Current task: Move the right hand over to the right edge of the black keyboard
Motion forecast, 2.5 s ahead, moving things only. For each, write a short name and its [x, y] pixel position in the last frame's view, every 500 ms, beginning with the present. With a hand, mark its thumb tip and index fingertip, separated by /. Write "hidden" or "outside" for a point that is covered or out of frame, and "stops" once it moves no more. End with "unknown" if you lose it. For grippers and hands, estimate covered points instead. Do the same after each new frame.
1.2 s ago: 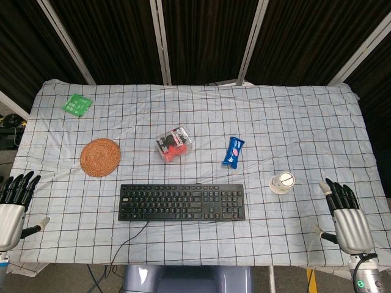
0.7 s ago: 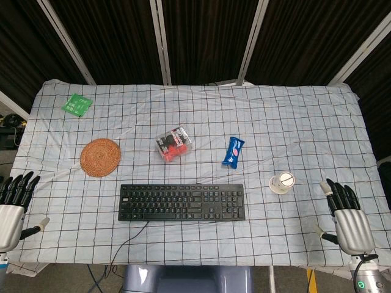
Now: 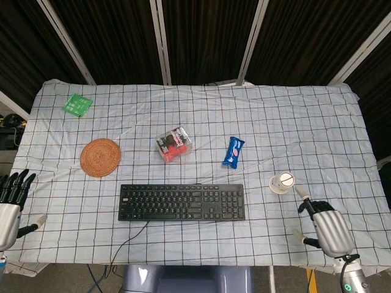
right robot hand: [293, 231]/[297, 187] [262, 241]/[254, 210] [249, 246]/[239, 218] [248, 242]/[239, 217] [248, 239]/[239, 215] [247, 238]/[240, 214]

